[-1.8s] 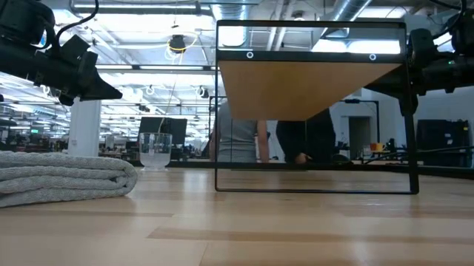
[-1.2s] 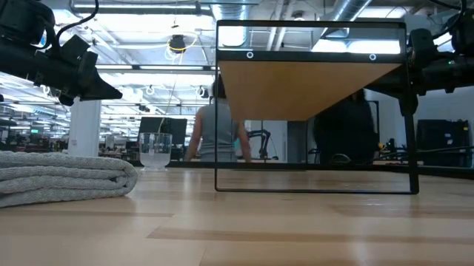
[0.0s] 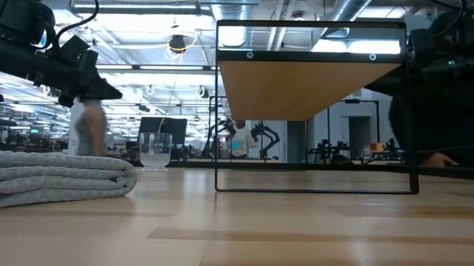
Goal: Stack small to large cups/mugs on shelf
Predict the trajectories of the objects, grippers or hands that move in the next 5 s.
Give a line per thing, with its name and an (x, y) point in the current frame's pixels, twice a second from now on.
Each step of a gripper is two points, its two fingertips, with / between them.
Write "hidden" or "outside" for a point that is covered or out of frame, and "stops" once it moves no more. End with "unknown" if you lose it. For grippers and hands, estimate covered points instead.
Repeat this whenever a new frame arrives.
robot's right gripper: (364, 83)/(364, 87) (364, 83)/(364, 87) (364, 83)/(364, 87) (364, 83)/(364, 87) (364, 83)/(364, 87) (364, 83)/(364, 87) (364, 83)/(364, 87) (364, 82)/(363, 87) (364, 76)/(363, 91) (364, 64)/(362, 81) (382, 1)/(374, 20)

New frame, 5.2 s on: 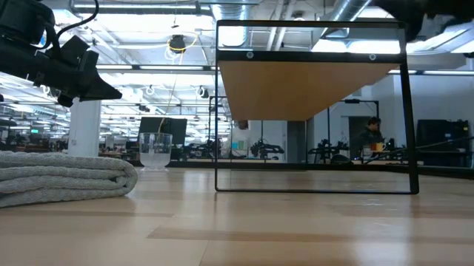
robot's right gripper: outside/(374, 3) outside/(365, 6) outside outside/(426, 11) outside outside (452, 12)/(429, 46) outside/(457, 43) outside outside outside

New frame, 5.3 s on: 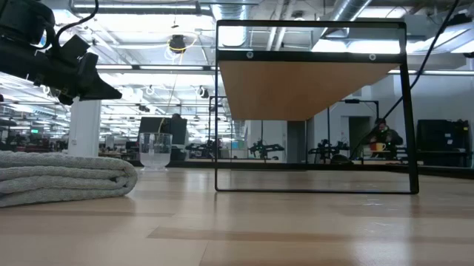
teal mug: hidden hidden hidden hidden hidden (436, 25) (350, 21) (301, 43) (284, 53) hidden hidden
robot's right gripper: outside outside outside outside outside (456, 28)/(456, 31) (360, 33)/(360, 35) (308, 52)/(310, 53) (293, 66)/(294, 67) (298, 79)/(299, 80) (298, 80)/(300, 81)

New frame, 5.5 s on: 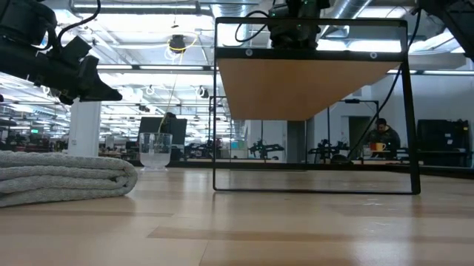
robot's right gripper: (295, 83)/(297, 84) (295, 84)/(297, 85) (296, 85)/(298, 86) (295, 84)/(300, 87) (294, 83)/(301, 88) (295, 86)/(300, 89) (288, 85)/(295, 89) (284, 83)/(289, 87) (284, 83)/(289, 86) (282, 82)/(289, 87) (284, 72)/(289, 77)

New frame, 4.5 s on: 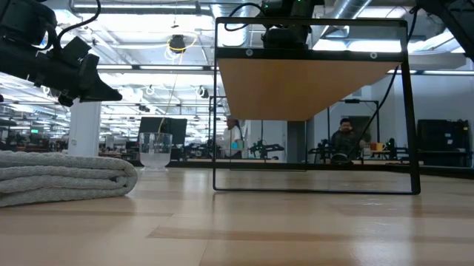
robot's left gripper: (121, 99)/(121, 99) (121, 99)/(121, 99) (121, 99)/(121, 99) (121, 99)/(121, 99) (122, 99)/(122, 99) (121, 99)/(121, 99) (123, 92)/(123, 92) (121, 51)/(122, 48) (118, 17)/(115, 5) outside outside
robot's right gripper: (282, 82)/(289, 87) (284, 72)/(289, 77) (288, 40)/(292, 46) outside (327, 19)/(327, 20) (337, 53)/(337, 53) (337, 53)/(337, 53) (339, 59)/(339, 60) (340, 64)/(340, 65) stops

